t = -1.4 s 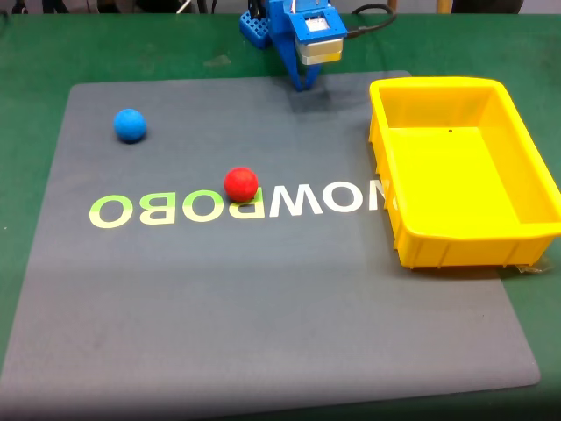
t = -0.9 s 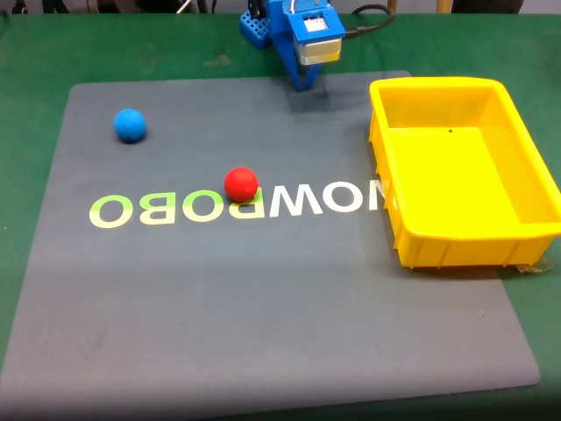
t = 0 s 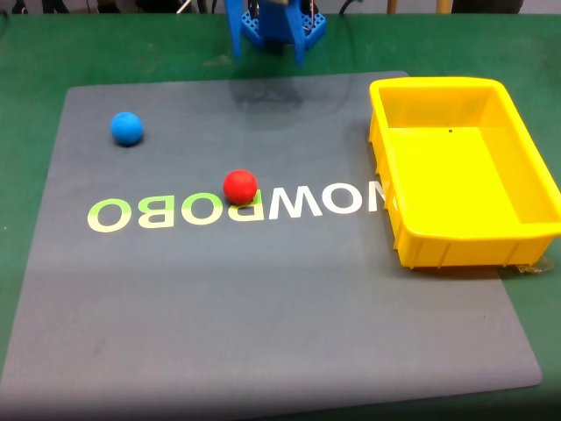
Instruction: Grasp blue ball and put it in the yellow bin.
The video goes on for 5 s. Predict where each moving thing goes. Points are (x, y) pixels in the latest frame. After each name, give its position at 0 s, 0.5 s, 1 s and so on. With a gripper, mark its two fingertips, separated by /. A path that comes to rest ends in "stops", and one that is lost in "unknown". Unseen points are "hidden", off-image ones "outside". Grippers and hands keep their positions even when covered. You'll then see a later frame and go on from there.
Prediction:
blue ball: (127, 128) (127, 128) (127, 128) (127, 128) (123, 121) (117, 111) (111, 102) (275, 94) (438, 105) (473, 119) (483, 166)
blue gripper: (238, 58)/(300, 63) (154, 47)/(215, 67) (121, 73)/(178, 93) (110, 102)/(164, 122) (105, 107)/(152, 125) (102, 108)/(139, 123) (99, 108)/(126, 121) (258, 106)/(296, 109) (424, 122)/(456, 114) (457, 125)/(488, 112) (453, 112)/(498, 95)

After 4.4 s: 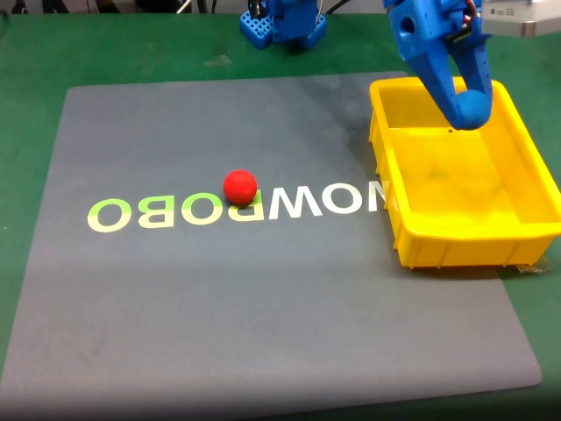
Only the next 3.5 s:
blue ball: (471, 110) (481, 156) (491, 191) (496, 180) (493, 175) (491, 170) stops
blue gripper: (458, 127)/(486, 115) (454, 115)/(496, 98) (423, 91)/(478, 76) (310, 41)/(363, 44) (294, 71)/(322, 72) (279, 95)/(287, 94) (275, 93)/(283, 91) (274, 92)/(283, 91)

